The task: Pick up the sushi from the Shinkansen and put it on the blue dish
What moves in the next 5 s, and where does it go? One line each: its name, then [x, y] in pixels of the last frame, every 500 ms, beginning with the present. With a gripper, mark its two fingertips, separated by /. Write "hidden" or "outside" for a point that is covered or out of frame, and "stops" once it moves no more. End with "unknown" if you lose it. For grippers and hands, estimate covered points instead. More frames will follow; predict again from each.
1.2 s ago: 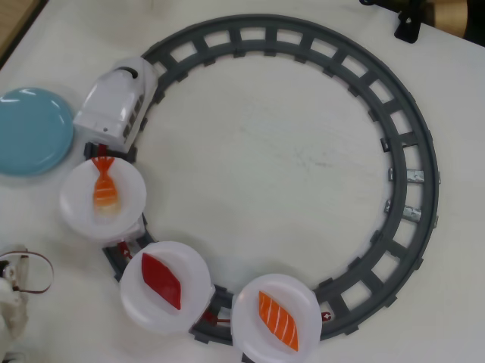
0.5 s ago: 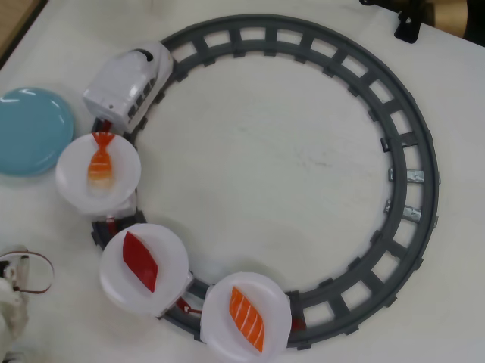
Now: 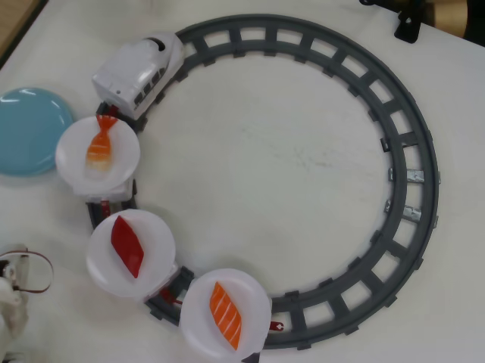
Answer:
orange salmon sushi: [226, 315] [205, 308] [186, 299] [168, 289] [151, 276] [136, 261] [123, 245] [113, 228] [105, 209] [99, 190] [95, 172]
red tuna sushi: [127, 247] [117, 228] [108, 211] [102, 193] [98, 175] [97, 164] hidden [111, 121] [128, 97] [136, 83] [143, 70]
shrimp sushi: [101, 144] [104, 127] [108, 111] [114, 95] [122, 80] [133, 66] [145, 53] [157, 41] [170, 32] [184, 23] [199, 17]
white toy Shinkansen engine: [139, 75] [152, 64] [164, 53] [178, 45] [193, 37] [209, 30] [226, 26] [242, 23] [260, 22] [276, 23] [292, 26]
train car with white plate: [99, 157] [100, 140] [104, 124] [110, 108] [118, 92] [129, 77] [140, 64] [153, 53] [165, 43] [179, 34] [194, 26]
train car with white plate: [132, 254] [120, 238] [112, 221] [105, 204] [100, 186] [99, 167] [99, 149] [102, 132] [107, 114] [114, 99] [123, 85]
train car with white plate: [226, 315] [205, 308] [187, 299] [170, 289] [154, 277] [139, 263] [127, 247] [116, 231] [108, 213] [102, 195] [99, 177]
white robot gripper: [9, 333]/[17, 327] [3, 333]/[12, 327] [2, 292]/[17, 285] [14, 238]/[37, 226] [47, 201]/[73, 184] [88, 176]/[115, 160] [107, 156]/[135, 143] [93, 144]/[119, 129] [86, 133]/[112, 115] [70, 145]/[97, 126] [82, 174]/[106, 156]

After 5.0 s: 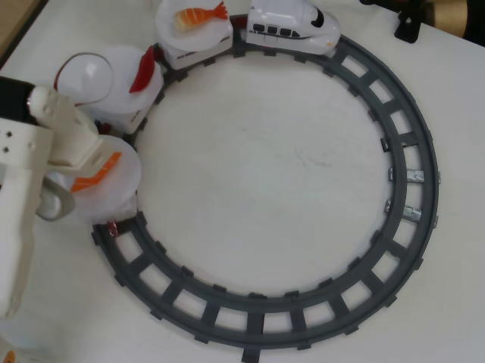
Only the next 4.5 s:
orange salmon sushi: [95, 172] [94, 155] [94, 138] [39, 127] [2, 130] [2, 122] [2, 114] stops
red tuna sushi: [143, 70] [153, 58] [164, 48] [177, 39] [190, 32] [205, 27] [220, 21] [235, 18] [251, 16] [260, 16]
shrimp sushi: [199, 17] [216, 11] [232, 7] [249, 5] [266, 5] [283, 7] [300, 9] [317, 14] [333, 21] [342, 24]
white toy Shinkansen engine: [292, 26] [307, 30] [322, 34] [336, 39] [351, 46] [363, 56] [376, 66] [387, 79] [397, 92] [402, 101]
train car with white plate: [194, 26] [209, 20] [226, 16] [242, 13] [259, 11] [276, 13] [292, 15] [308, 20] [324, 26] [333, 31]
train car with white plate: [123, 85] [134, 71] [145, 59] [157, 48] [171, 38] [186, 31] [202, 23] [217, 18] [233, 15] [243, 13]
train car with white plate: [99, 177] [99, 159] [100, 142] [103, 126] [108, 109] [118, 94] [128, 79] [139, 65] [150, 54] [157, 48]
white robot gripper: [82, 174]/[106, 156] [89, 168]/[111, 150] [89, 148]/[111, 135] [38, 139]/[58, 123] [0, 136]/[12, 124] [0, 131]/[11, 118] [0, 126]/[9, 112] outside [1, 222]/[19, 215] [0, 278]/[11, 274]

